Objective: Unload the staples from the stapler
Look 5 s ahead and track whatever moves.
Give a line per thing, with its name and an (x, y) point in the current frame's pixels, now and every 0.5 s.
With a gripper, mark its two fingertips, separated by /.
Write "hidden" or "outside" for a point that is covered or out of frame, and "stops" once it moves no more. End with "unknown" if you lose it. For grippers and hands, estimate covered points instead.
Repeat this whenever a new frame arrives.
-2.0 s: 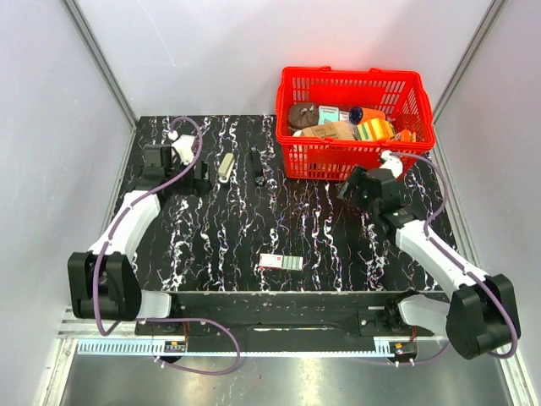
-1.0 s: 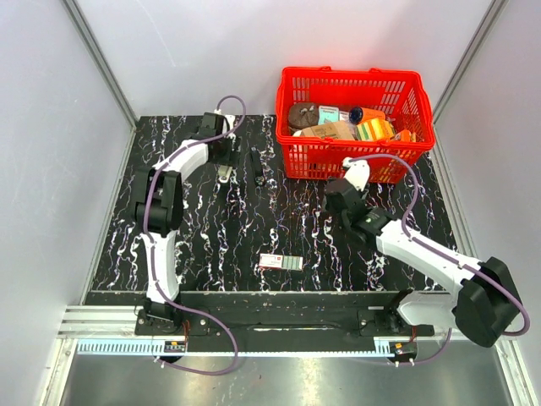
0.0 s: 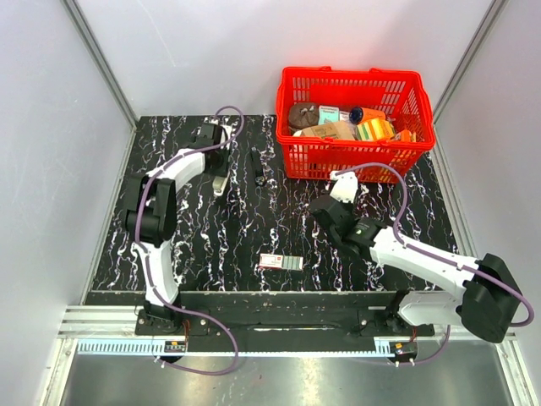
beige stapler: (221, 180) (211, 222) (211, 225) (211, 225) (211, 225) (211, 225) (213, 226) (215, 219) (212, 211) (210, 208) (205, 210)
left gripper: (227, 176)/(216, 174) (217, 215)/(207, 213) (217, 213)/(215, 195) (172, 208)/(163, 188) (174, 216)/(164, 198) (175, 220)/(166, 201) (177, 221)/(168, 201) (191, 225)/(183, 205) (199, 229)/(190, 210) (200, 234)/(191, 216) (198, 234)/(191, 218)
right gripper: (311, 211)/(321, 223) (281, 218)/(291, 230) (237, 213)/(248, 226) (188, 194)/(201, 213) (188, 207)/(201, 222) (195, 220)/(215, 225) (203, 223)/(218, 224) (209, 218)/(221, 220) (211, 209)/(220, 217) (210, 207)/(218, 216) (207, 208)/(215, 217)

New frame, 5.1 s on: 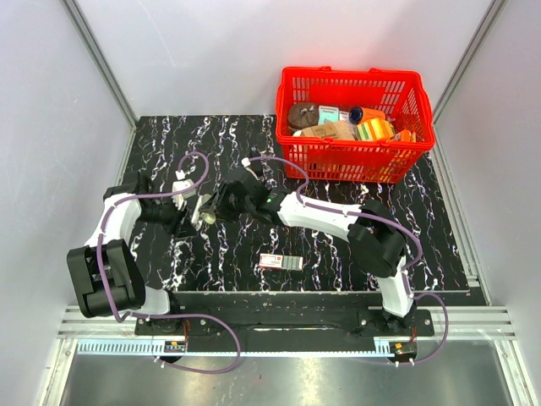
beige stapler: (205, 211) (203, 211) (205, 215) (214, 222) (217, 227) (218, 230) (219, 230) (220, 229) (220, 224) (218, 219) (217, 216)
left gripper: (198, 234)/(191, 218) (191, 230)/(189, 219) (192, 221)/(194, 212) (210, 218)/(209, 209) (213, 222)/(210, 214) (210, 222)/(204, 215) (212, 222)/(205, 214) (220, 224)/(215, 215) (221, 221)/(218, 211) (219, 221)/(216, 211) (217, 219)/(214, 209)
right gripper: (206, 208)/(215, 217) (206, 210)/(214, 219) (208, 214)/(216, 222) (216, 220)/(224, 228) (219, 228)/(228, 234) (222, 234)/(233, 238) (223, 234)/(234, 238) (222, 231)/(232, 234) (220, 226)/(230, 230) (217, 222)/(227, 226) (216, 220)/(226, 224)

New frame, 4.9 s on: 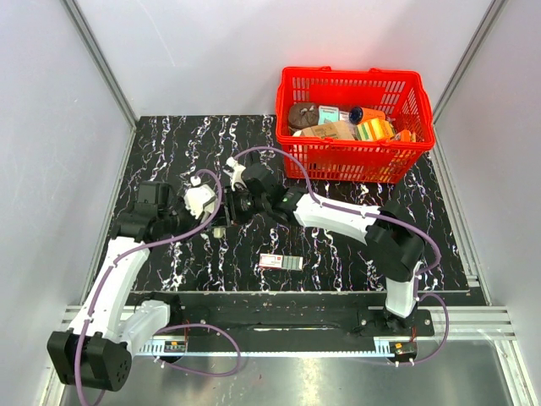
beige stapler: (217, 217) (217, 214) (220, 212) (224, 210) (219, 205) (222, 200) (224, 203) (224, 211) (223, 215) stops
left gripper: (217, 219)/(214, 209) (219, 216)/(216, 206) (222, 214)/(219, 204) (226, 213)/(223, 203) (220, 208)/(216, 200) (223, 203)/(218, 196) (226, 207)/(220, 199) (227, 216)/(220, 208) (227, 222)/(220, 214) stops
right gripper: (216, 220)/(226, 224) (216, 219)/(226, 223) (222, 216)/(231, 227) (232, 214)/(237, 232) (228, 228)/(241, 239) (215, 243)/(233, 256) (210, 245)/(227, 254) (212, 238)/(227, 239) (214, 232)/(228, 232) (214, 230)/(228, 230) (212, 229)/(225, 229)

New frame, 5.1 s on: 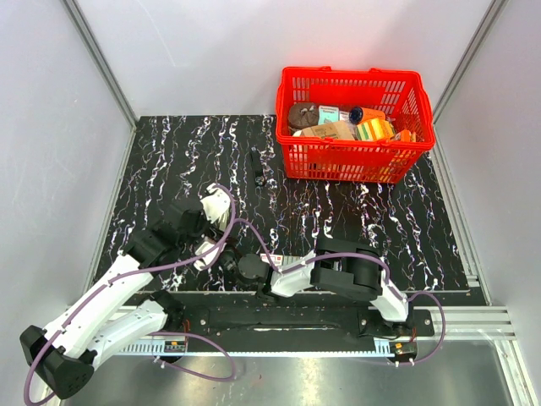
beige stapler: (221, 215) (221, 214) (221, 213) (221, 214) (219, 216) (215, 216) (211, 217) (207, 222) stops
left gripper: (225, 220)/(218, 211) (224, 218)/(218, 210) (224, 217)/(218, 209) (223, 218)/(218, 210) (220, 221)/(216, 212) (211, 224)/(209, 212) (202, 230)/(200, 212) (197, 230)/(190, 210) (191, 214)/(182, 195) (194, 217)/(186, 196) (198, 216)/(190, 196)
right gripper: (211, 228)/(224, 228) (214, 234)/(227, 233) (217, 241)/(232, 238) (216, 251)/(230, 247) (213, 260)/(225, 260) (218, 254)/(228, 264) (237, 234)/(245, 247) (244, 214)/(252, 231) (234, 177)/(245, 192) (234, 172)/(249, 182) (240, 169)/(256, 173)

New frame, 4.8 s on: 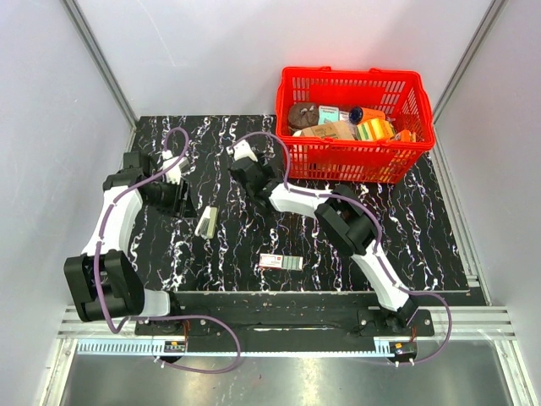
black stapler: (257, 167) (257, 167) (259, 172) (260, 205) (262, 210) (263, 209) (264, 207) (263, 209) (255, 207) (253, 201) (251, 196)
left gripper: (197, 217)/(189, 196) (200, 216)/(192, 195) (200, 215)/(192, 195) (214, 219)/(210, 200) (215, 219)/(211, 200) (215, 218)/(211, 199) (215, 218)/(211, 199) (215, 218)/(211, 199) (234, 224)/(230, 204) (242, 224)/(239, 203) (248, 224)/(246, 202)
right gripper: (235, 170)/(253, 177) (248, 166)/(261, 165) (253, 172)/(264, 170) (253, 207)/(264, 205) (254, 213)/(265, 210) (255, 213)/(267, 209) (257, 210)/(269, 207) (256, 211)/(268, 207) (253, 202)/(263, 201) (253, 196)/(263, 200) (254, 191)/(263, 200)

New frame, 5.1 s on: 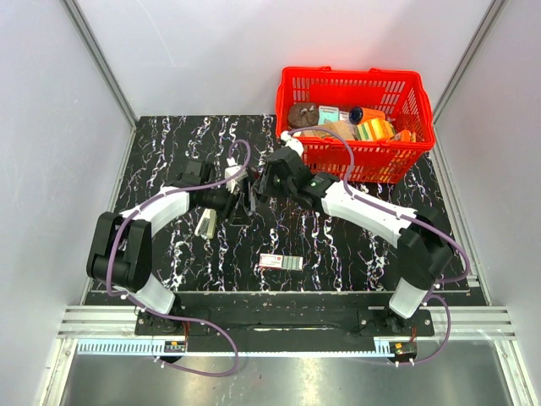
black stapler: (251, 195) (251, 189) (253, 183) (256, 179) (266, 179) (272, 194) (269, 200) (269, 198) (280, 183) (280, 188) (275, 199)
left gripper: (250, 224)/(249, 201) (249, 218)/(248, 197) (246, 206)/(248, 188) (246, 191)/(251, 177) (256, 182)/(258, 171) (262, 194)/(258, 186) (262, 199)/(255, 192) (265, 201)/(256, 192) (281, 197)/(276, 186) (267, 208)/(266, 193) (236, 201)/(236, 186)
right gripper: (254, 189)/(263, 200) (254, 191)/(263, 201) (257, 192)/(265, 202) (262, 193)/(270, 205) (274, 198)/(284, 209) (285, 213)/(295, 219) (293, 219)/(303, 227) (295, 215)/(305, 224) (288, 176)/(297, 191) (283, 166)/(290, 180) (278, 170)/(285, 185)

